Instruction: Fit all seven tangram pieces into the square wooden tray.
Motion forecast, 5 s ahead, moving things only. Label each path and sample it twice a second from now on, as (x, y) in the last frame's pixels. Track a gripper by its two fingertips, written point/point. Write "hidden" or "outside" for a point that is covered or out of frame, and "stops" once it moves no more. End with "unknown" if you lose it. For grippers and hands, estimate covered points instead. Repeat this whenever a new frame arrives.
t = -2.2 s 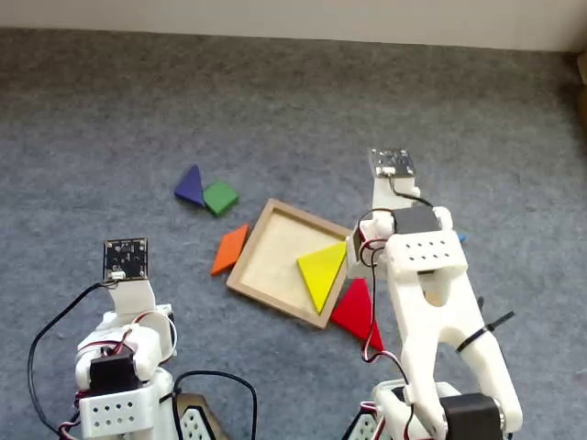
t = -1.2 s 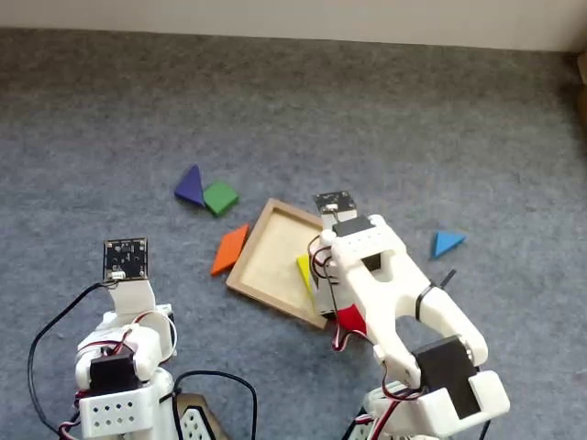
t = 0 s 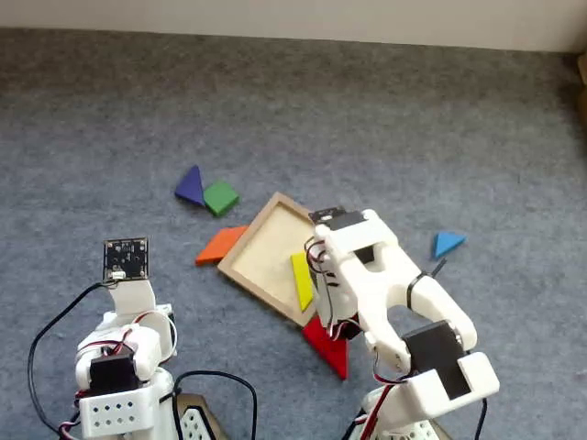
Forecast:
square wooden tray: (290, 258) (290, 258) (290, 258) (290, 258) (290, 258) (290, 258) (289, 257) (285, 253) (281, 247) stops
large yellow triangle: (314, 270) (314, 270) (314, 270) (314, 270) (314, 270) (314, 270) (311, 270) (303, 262) (293, 253) stops
large red triangle: (330, 335) (330, 336) (330, 336) (330, 336) (330, 336) (330, 336) (333, 330) (298, 273) (253, 203) stops
orange parallelogram: (221, 246) (221, 246) (221, 246) (221, 246) (221, 246) (221, 246) (220, 244) (213, 239) (205, 233) stops
right gripper: (345, 336)/(365, 321) (352, 324)/(373, 313) (359, 313)/(381, 306) (340, 328)/(362, 317) (316, 346)/(339, 330) (312, 363)/(343, 338) (322, 349)/(347, 329) (318, 303)/(344, 286) (311, 250)/(340, 236) (265, 213)/(294, 203) (241, 201)/(272, 192)

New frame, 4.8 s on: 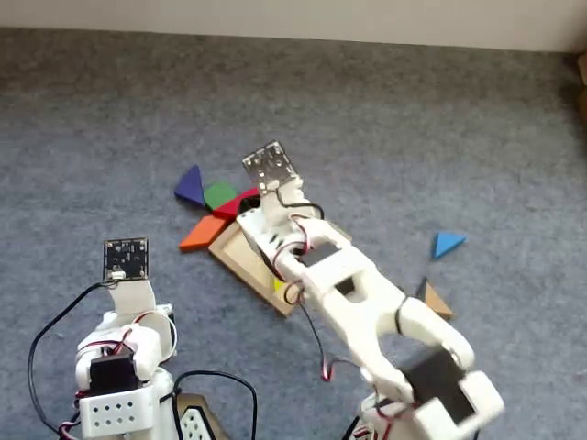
large yellow triangle: (293, 253) (293, 253) (293, 253) (293, 253) (294, 254) (296, 258) (304, 263) stops
large red triangle: (253, 203) (253, 203) (253, 203) (252, 202) (256, 209) (270, 236) (271, 239) (273, 238) (276, 237) (278, 240) (280, 248)
right gripper: (245, 204)/(276, 195) (236, 197)/(266, 188) (248, 208)/(275, 198) (242, 202)/(269, 193) (234, 199)/(263, 191) (247, 224)/(273, 214) (256, 274)/(277, 259) (255, 271)/(275, 256) (254, 268)/(273, 253) (258, 256)/(277, 243) (269, 233)/(290, 222)

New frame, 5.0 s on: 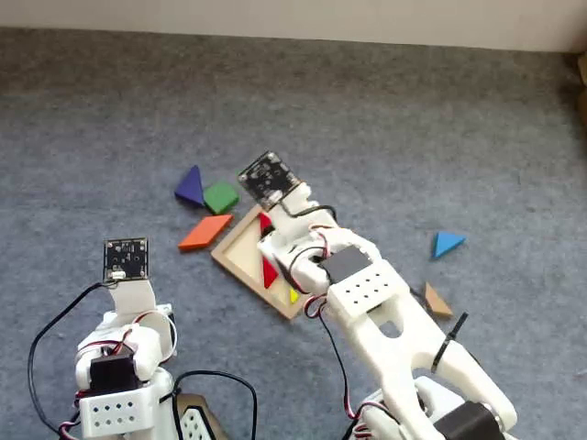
large red triangle: (280, 248) (282, 244) (278, 254) (275, 265) (268, 268) stops
right gripper: (269, 233)/(290, 222) (276, 218)/(297, 211) (275, 237)/(295, 228) (274, 256)/(293, 244) (263, 267)/(282, 254) (279, 285)/(298, 273) (328, 285)/(347, 277) (382, 279)/(402, 278) (418, 280)/(439, 283) (426, 273)/(450, 278) (431, 249)/(458, 259)

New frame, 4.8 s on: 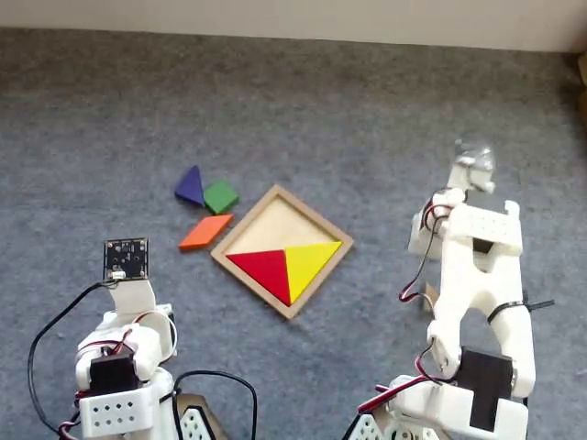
small blue triangle: hidden (447, 243) (447, 243) (447, 243) (447, 244) (446, 243) (419, 220) (393, 196) (351, 224) (335, 230) (326, 231)
right gripper: (431, 253)/(456, 260) (431, 244)/(462, 257) (430, 237)/(464, 254) (429, 232)/(462, 250) (436, 235)/(465, 252) (434, 234)/(457, 248) (405, 212)/(431, 223) (377, 191)/(405, 198) (338, 227)/(361, 219) (324, 236)/(346, 225) (316, 239)/(339, 227)

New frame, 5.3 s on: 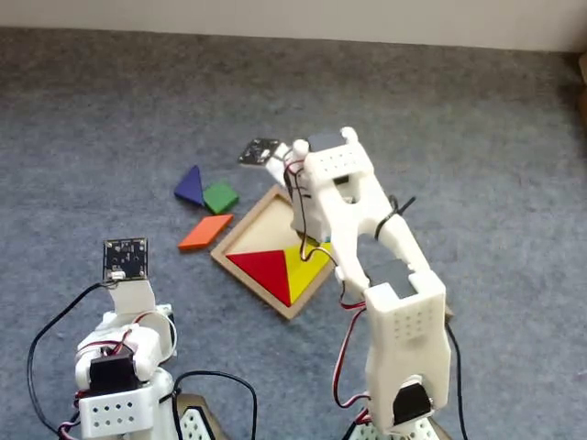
left gripper: (136, 323)/(149, 323) (136, 323)/(149, 323) (136, 323)/(149, 323) (136, 323)/(149, 323) (136, 323)/(149, 323) (136, 323)/(149, 323) (136, 323)/(149, 323) (136, 323)/(149, 323) (136, 323)/(149, 323) (123, 309)/(136, 309) (127, 287)/(139, 290)
right gripper: (312, 241)/(335, 228) (346, 266)/(372, 253) (379, 290)/(409, 278) (408, 310)/(441, 298) (419, 309)/(454, 298) (424, 308)/(449, 298) (408, 306)/(431, 296) (391, 294)/(415, 286) (376, 279)/(400, 273) (377, 280)/(401, 275) (382, 280)/(405, 276)

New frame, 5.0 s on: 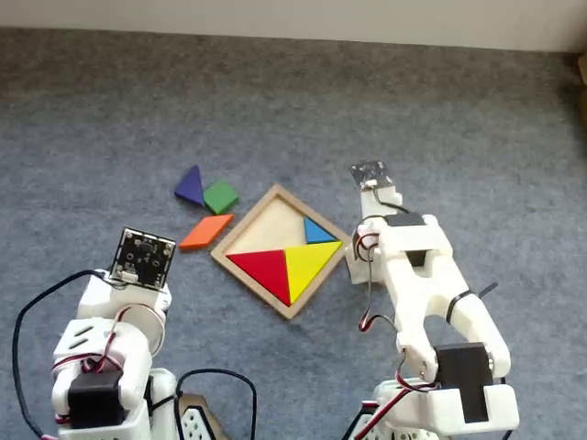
green square: (220, 197) (220, 197) (220, 197) (216, 198) (217, 203) (246, 213) (283, 225) (298, 243) (294, 240) (286, 234) (283, 230)
left gripper: (127, 287)/(139, 290) (147, 237)/(163, 244) (175, 197)/(203, 209) (193, 189)/(228, 204) (203, 196)/(236, 213) (231, 207)/(265, 221) (266, 219)/(306, 228) (276, 232)/(325, 238) (269, 228)/(299, 237) (263, 224)/(290, 234) (260, 223)/(288, 232)

